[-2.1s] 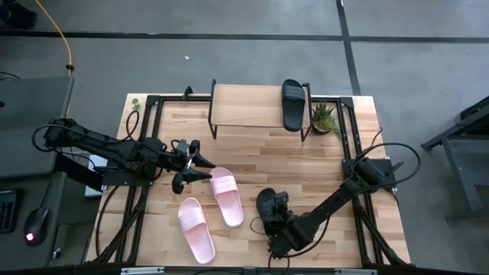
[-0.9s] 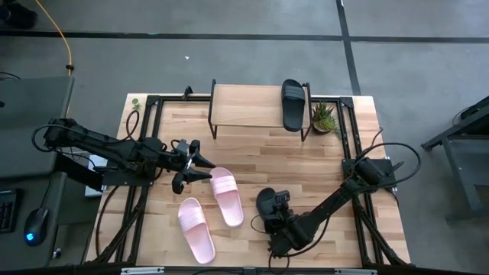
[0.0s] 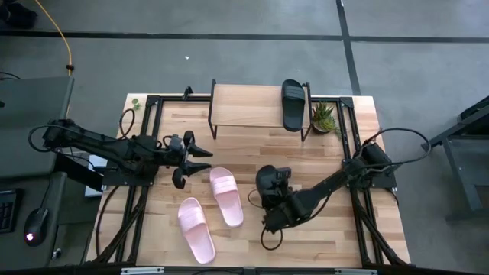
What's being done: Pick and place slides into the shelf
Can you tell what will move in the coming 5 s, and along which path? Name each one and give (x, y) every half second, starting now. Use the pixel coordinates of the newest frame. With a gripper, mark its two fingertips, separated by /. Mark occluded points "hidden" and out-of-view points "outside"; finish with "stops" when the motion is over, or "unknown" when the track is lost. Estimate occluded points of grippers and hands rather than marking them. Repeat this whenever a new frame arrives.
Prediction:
black slide sandal: (271, 196) (270, 181) (271, 167) (269, 153) (266, 139) (266, 121) (266, 107) (266, 104) (271, 105) stops
robot's left gripper: (213, 156)/(211, 165) (210, 151)/(209, 161) (210, 150)/(209, 160) (210, 150)/(209, 159) (210, 144)/(210, 154) stops
robot's right gripper: (272, 182)/(272, 182) (272, 167)/(272, 167) (273, 151)/(273, 151) (271, 138)/(271, 138) (266, 124)/(266, 124) (266, 108)/(266, 108) (269, 92)/(269, 92) (270, 88)/(270, 88) (275, 92)/(275, 92) (277, 93)/(277, 93) (276, 95)/(277, 93)

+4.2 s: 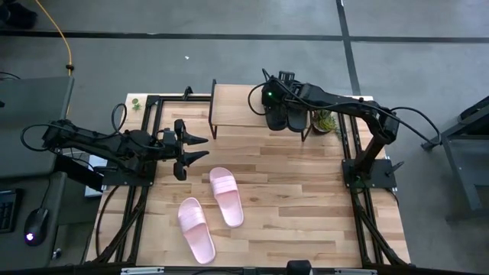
robot's left gripper: (208, 141)/(209, 151) (208, 141)/(209, 151) (208, 141)/(209, 151) (208, 141)/(209, 151) (208, 141)/(209, 152) (208, 141)/(209, 151) (208, 141)/(209, 151) (208, 143)/(208, 153) (203, 151)/(202, 161) (207, 170)/(205, 179) (207, 170)/(207, 179)
robot's right gripper: (277, 93)/(277, 93) (276, 94)/(276, 94) (276, 97)/(277, 92) (277, 98)/(278, 92) (276, 99)/(277, 93) (274, 107)/(275, 101) (268, 122)/(269, 116) (260, 141)/(261, 135) (254, 154)/(255, 147) (253, 167)/(254, 161) (249, 180)/(250, 173)

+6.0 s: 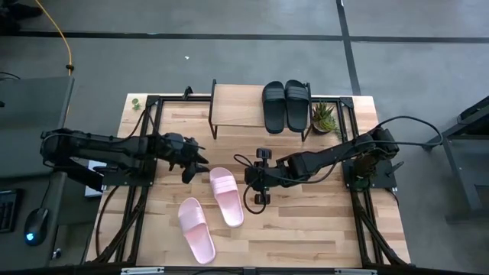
pink slide sandal: (227, 196) (227, 196) (227, 196) (227, 196) (227, 196) (227, 197) (228, 197) (229, 198) (230, 200) (232, 200) (237, 197)
robot's left gripper: (208, 164)/(209, 170) (208, 165)/(208, 171) (212, 167)/(212, 174) (213, 172)/(213, 178) (215, 174)/(215, 180) (217, 178)/(217, 184) (218, 180)/(218, 185) (218, 187)/(217, 190) (219, 188)/(219, 188) (221, 188)/(221, 188) (225, 188)/(225, 188)
robot's right gripper: (249, 180)/(249, 173) (249, 182)/(250, 175) (249, 181)/(250, 174) (249, 181)/(250, 174) (249, 181)/(250, 174) (249, 181)/(250, 174) (249, 181)/(250, 174) (249, 181)/(250, 174) (249, 181)/(250, 174) (250, 181)/(250, 174) (247, 192)/(246, 185)

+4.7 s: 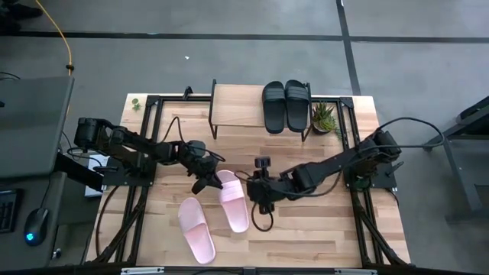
pink slide sandal: (233, 200) (239, 195) (246, 190) (252, 185) (256, 183) (256, 184) stops
robot's left gripper: (223, 187)/(223, 187) (228, 187)/(228, 187) (234, 184)/(234, 184) (241, 180)/(241, 180) (244, 176)/(244, 176) (243, 178)/(243, 178) (242, 186)/(242, 186) (242, 189)/(242, 189) (243, 189)/(243, 189) (243, 187)/(243, 187) (246, 181)/(242, 188)
robot's right gripper: (249, 186)/(248, 179) (246, 192)/(245, 185) (248, 190)/(247, 184) (252, 193)/(251, 188) (254, 194)/(253, 189) (257, 191)/(256, 186) (257, 188)/(257, 183) stops

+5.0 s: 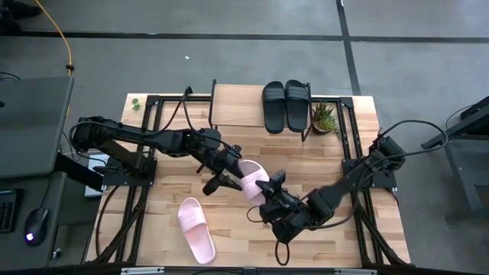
pink slide sandal: (258, 188) (254, 186) (249, 173) (248, 153) (251, 128) (247, 105) (248, 99) (248, 98) (248, 101) stops
robot's left gripper: (246, 181)/(242, 188) (236, 153)/(235, 163) (224, 159)/(223, 167) (221, 167)/(220, 174) (222, 148)/(222, 155) (220, 141)/(219, 148) stops
robot's right gripper: (256, 182)/(256, 182) (256, 180)/(256, 180) (252, 162)/(252, 162) (250, 138)/(250, 138) (254, 112)/(254, 112) (249, 90)/(249, 90) (251, 82)/(251, 82) (250, 85)/(250, 85) (251, 89)/(251, 89) stops

